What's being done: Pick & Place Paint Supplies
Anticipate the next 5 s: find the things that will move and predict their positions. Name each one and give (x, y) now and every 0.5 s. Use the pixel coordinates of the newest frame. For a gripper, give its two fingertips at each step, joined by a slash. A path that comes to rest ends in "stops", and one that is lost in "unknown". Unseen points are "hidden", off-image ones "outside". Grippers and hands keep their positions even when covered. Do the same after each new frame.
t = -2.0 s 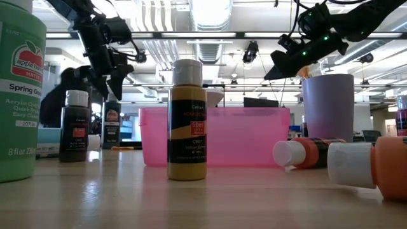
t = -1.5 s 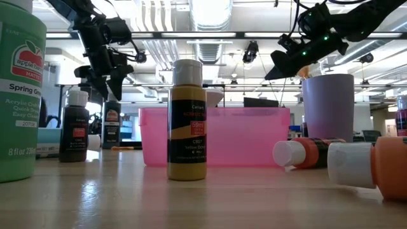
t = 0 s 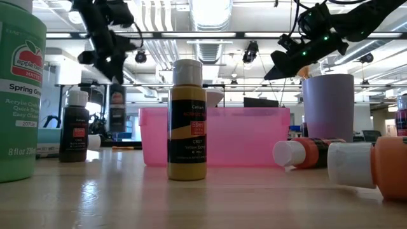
black Apple Barrel paint bottle: (116, 106) (149, 76) (191, 46) (218, 77) (227, 100) (230, 109) (232, 112) (234, 113) stops
robot's left gripper: (115, 82)/(121, 81) (143, 52)/(148, 48) (179, 27)/(182, 18) (216, 47)/(219, 41) (222, 71)/(224, 68) (226, 80)/(229, 78) (228, 80)/(231, 78) (229, 85)/(232, 83) (230, 83)/(235, 81) (188, 67)/(191, 65) (137, 79)/(138, 84)

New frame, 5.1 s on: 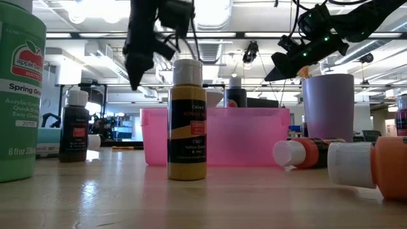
paintbrush with orange bristles: (136, 148) (136, 148) (136, 148) (136, 148) (136, 148) (136, 148) (136, 148) (136, 143) (140, 117) (158, 81) (168, 58)
robot's left gripper: (131, 84)/(132, 89) (113, 119)/(112, 123) (118, 129)/(119, 131) (116, 136)/(118, 138) (115, 140)/(117, 143) (113, 147)/(115, 151) (113, 149)/(113, 150) (106, 146)/(106, 146) (118, 119)/(118, 119) (138, 83)/(139, 82) (175, 41)/(175, 41)
robot's right gripper: (265, 80)/(268, 81) (265, 80)/(267, 80) (265, 80)/(267, 80) (264, 80)/(268, 80) (264, 80)/(268, 80) (265, 80)/(267, 80) (266, 80)/(267, 80) (265, 80)/(267, 80) (265, 80)/(268, 80) (245, 52)/(244, 50) (237, 31)/(237, 26)

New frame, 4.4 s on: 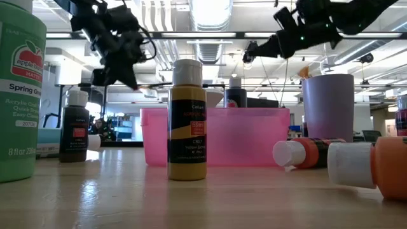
paintbrush with orange bristles: (156, 85) (166, 63) (176, 40) (184, 27) (190, 27) (192, 27) (228, 30) (275, 21) (310, 5) (320, 8) (325, 30)
robot's left gripper: (135, 88)/(135, 88) (169, 47)/(170, 47) (198, 41)/(198, 40) (226, 31)/(226, 30) (226, 31)/(226, 31) (227, 33)/(227, 30) (222, 31)/(222, 14) (190, 38)/(193, 30) (179, 33)/(180, 26) (178, 39)/(178, 32) (179, 35)/(179, 28)
robot's right gripper: (248, 54)/(248, 53) (237, 32)/(237, 28) (236, 28)/(234, 15) (225, 43)/(223, 30) (225, 35)/(225, 30) (225, 32)/(225, 32) (230, 31)/(230, 31) (253, 3)/(253, 3) outside outside outside

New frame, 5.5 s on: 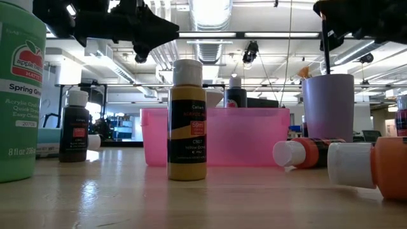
paintbrush with orange bristles: (326, 51) (324, 63) (323, 78) (324, 88) stops
robot's left gripper: (178, 36)/(179, 29) (178, 37)/(179, 30) (178, 37)/(179, 30) (178, 38)/(179, 31) (178, 38)/(179, 31) (178, 40)/(178, 32) (166, 55)/(167, 46) (105, 76)/(110, 73) (67, 71)/(75, 68) (40, 80)/(44, 78) (35, 92)/(37, 94)
robot's right gripper: (314, 6)/(314, 6) (310, 34)/(310, 34) (306, 52)/(306, 52) (304, 69)/(303, 69) (304, 71)/(301, 74) (291, 18)/(286, 26) (278, 17)/(281, 21) (274, 41)/(279, 44) (262, 60)/(268, 61) (259, 62)/(266, 65) (259, 62)/(266, 65)

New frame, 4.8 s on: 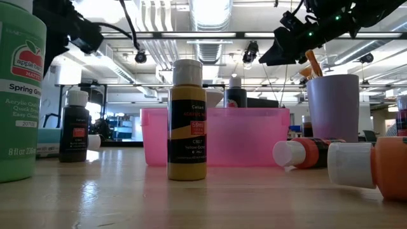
teal paint bottle: (58, 142) (58, 142) (58, 142) (57, 142) (52, 141) (56, 125) (111, 70) (167, 15) (201, 41) (205, 44) (205, 47)
robot's left gripper: (28, 88)/(32, 89) (26, 100)/(26, 103) (7, 113)/(4, 122) (10, 125)/(6, 132) outside outside (80, 83)/(84, 83) (168, 37)/(171, 32) (200, 62)/(203, 57) (203, 66)/(206, 61) (201, 70)/(204, 66)
robot's right gripper: (259, 62)/(266, 65) (259, 62)/(265, 65) (259, 62)/(266, 65) (259, 62)/(265, 65) (259, 62)/(265, 65) (259, 63)/(265, 65) (255, 53)/(259, 58) (252, 6)/(249, 15) outside/(239, 4) (219, 14)/(217, 23) (215, 14)/(212, 24)

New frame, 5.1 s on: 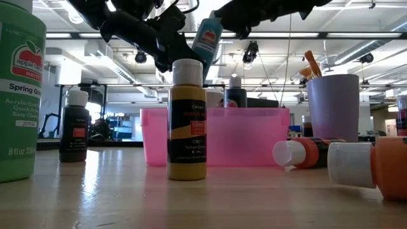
teal paint bottle: (205, 48) (205, 48) (205, 47) (205, 49) (206, 58) (207, 70) (208, 81) (209, 91) (209, 100) (209, 109) (209, 111)
robot's left gripper: (201, 70)/(204, 66) (202, 70)/(204, 65) (201, 71)/(204, 66) (201, 71)/(204, 67) (196, 78)/(201, 73) (185, 71)/(192, 65) (175, 67)/(183, 61) (175, 69)/(182, 63) (174, 70)/(182, 65) (174, 71)/(182, 65) (171, 75)/(178, 69)
robot's right gripper: (214, 15)/(212, 24) (213, 13)/(212, 20) (208, 14)/(207, 21) (209, 16)/(208, 21) (211, 28)/(210, 32) (212, 34)/(212, 37) (206, 49)/(206, 52) (201, 76)/(201, 79) (202, 81)/(202, 84) (203, 77)/(203, 82) (215, 55)/(215, 60)

